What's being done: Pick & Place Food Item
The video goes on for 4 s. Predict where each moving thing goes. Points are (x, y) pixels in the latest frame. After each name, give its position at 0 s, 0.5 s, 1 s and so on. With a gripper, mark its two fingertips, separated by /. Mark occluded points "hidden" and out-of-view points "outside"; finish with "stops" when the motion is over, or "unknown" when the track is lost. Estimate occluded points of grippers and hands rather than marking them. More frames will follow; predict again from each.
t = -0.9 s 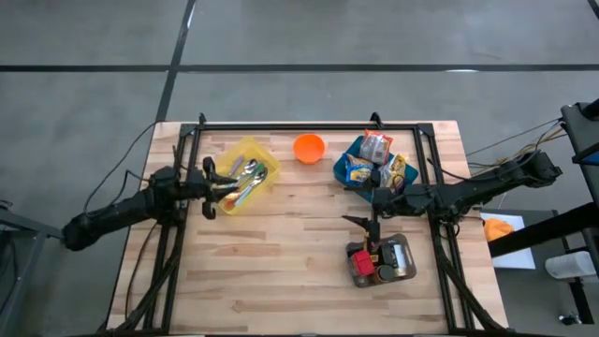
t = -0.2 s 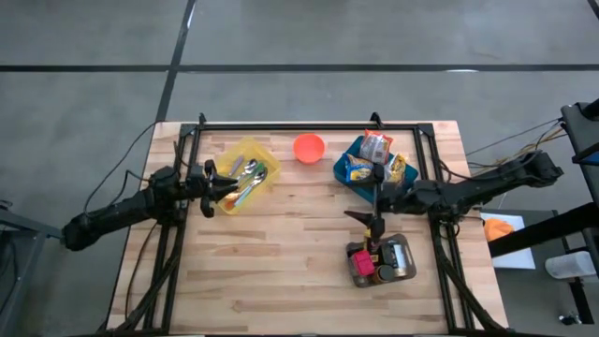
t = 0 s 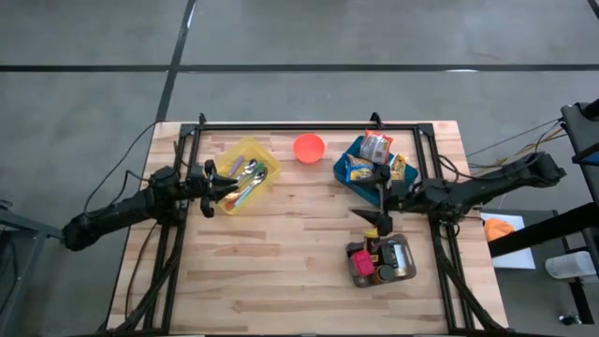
robot's right gripper: (349, 209)/(349, 183) (384, 218)/(375, 193) (379, 206)/(377, 185) (379, 200)/(380, 180) stops

